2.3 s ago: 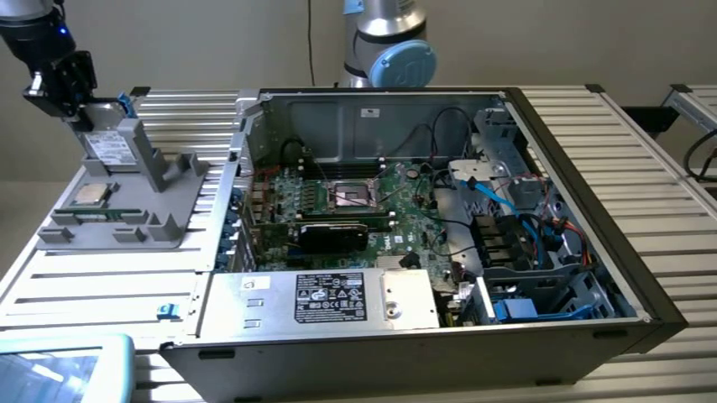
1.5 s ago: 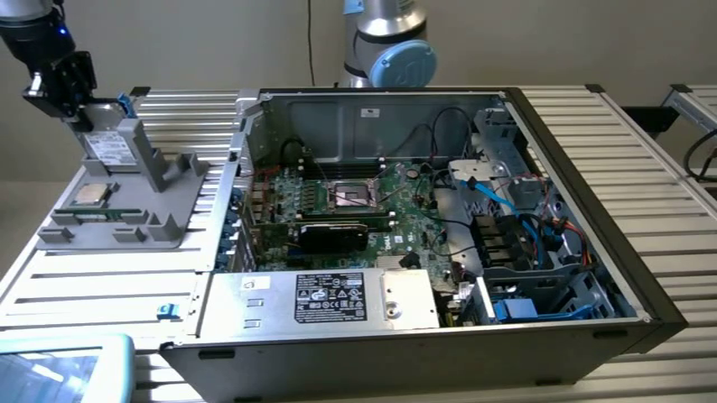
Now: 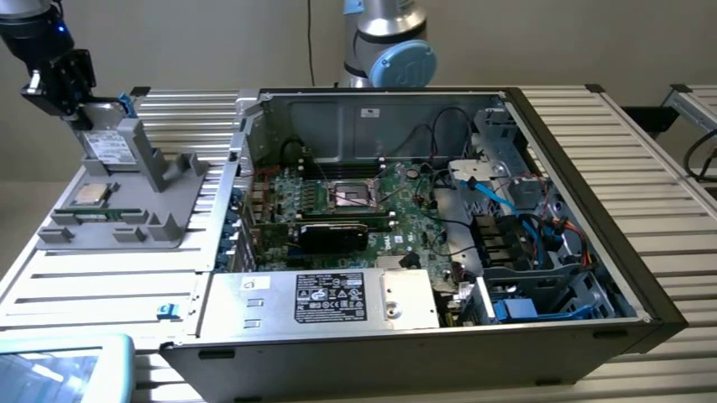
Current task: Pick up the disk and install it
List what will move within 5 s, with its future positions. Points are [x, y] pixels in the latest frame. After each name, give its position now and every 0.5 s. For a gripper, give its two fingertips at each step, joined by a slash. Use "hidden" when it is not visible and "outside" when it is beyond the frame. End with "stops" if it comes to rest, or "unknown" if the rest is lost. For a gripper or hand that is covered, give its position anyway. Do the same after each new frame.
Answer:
gripper: [95, 123]/[88, 133] [96, 121]/[86, 135] [96, 121]/[86, 135] [96, 121]/[86, 135] [96, 122]/[86, 135] [96, 122]/[86, 136] [96, 123]/[86, 136] [95, 125]/[88, 135] [95, 124]/[87, 134] [92, 118]/[84, 128] [87, 110]/[79, 120]

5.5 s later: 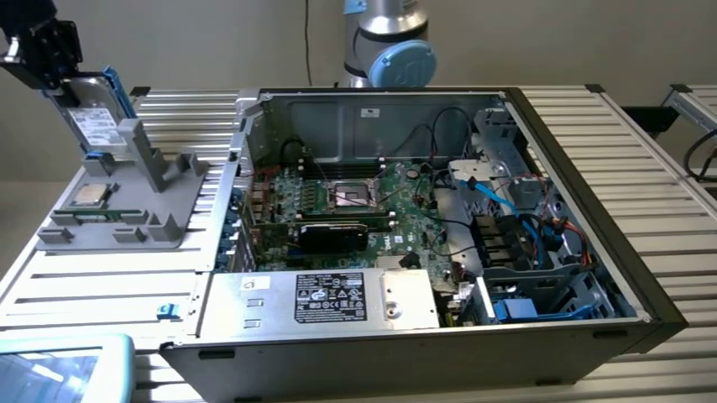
hard disk in blue caddy: [96, 113] [90, 101] [83, 88] [76, 75] [71, 61] [66, 47] [75, 36] [83, 26] [92, 15] [100, 4] [105, 2]
gripper: [82, 101]/[73, 111] [75, 89]/[66, 99] [67, 76]/[57, 85] [59, 62]/[49, 71] [53, 47]/[42, 56] [50, 31]/[38, 39] [49, 13]/[37, 22] outside/[38, 3] outside outside outside

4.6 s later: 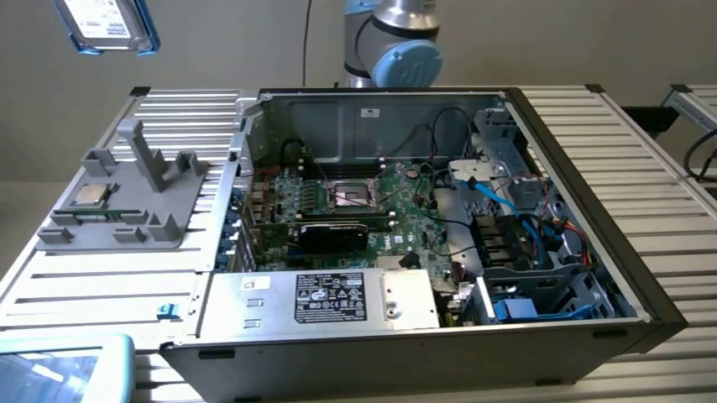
hard disk in blue caddy: [102, 2] [106, 2] [111, 3] [117, 4] [127, 7] [140, 9] [155, 12] [168, 14] [181, 17] [195, 20] [208, 23]

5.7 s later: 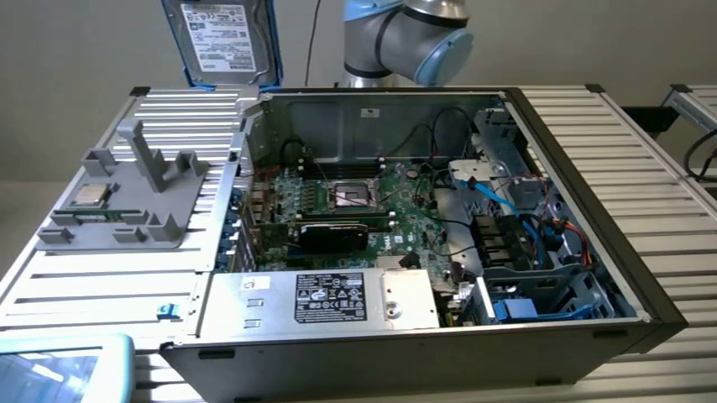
hard disk in blue caddy: [225, 28] [243, 31] [260, 34] [276, 37] [292, 40] [305, 43] [315, 48] [330, 53] [347, 56] [369, 57] [375, 59]
gripper: outside/[189, 4] outside/[209, 7] outside/[231, 9] [253, 0]/[247, 12] [270, 3]/[265, 15] [281, 7]/[277, 19] [291, 12]/[288, 25] [304, 17]/[302, 30] [323, 19]/[321, 33] [343, 19]/[342, 33] [350, 21]/[350, 35]

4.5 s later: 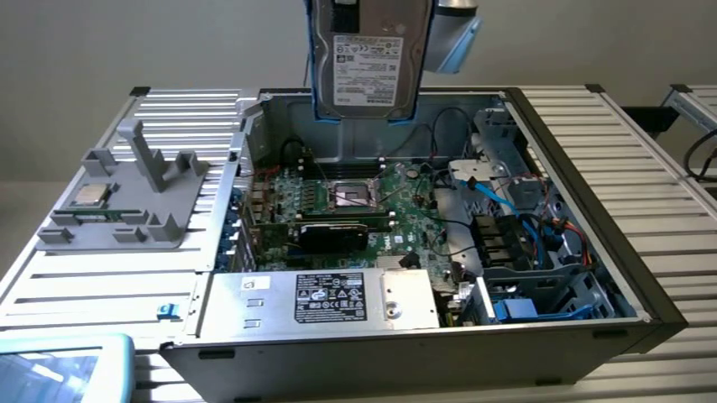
hard disk in blue caddy: [369, 57] [375, 59] [379, 61] [381, 63] [381, 63] [382, 65] [387, 69] [397, 76] [414, 81] [433, 86] [452, 91]
gripper: [343, 19]/[342, 33] [350, 21]/[350, 35] [356, 23]/[357, 37] [356, 24]/[357, 38] [356, 24]/[357, 38] [356, 24]/[357, 38] [359, 28]/[360, 43] [368, 35]/[369, 51] [384, 41]/[386, 58] [402, 46]/[405, 63] [419, 50]/[423, 68]

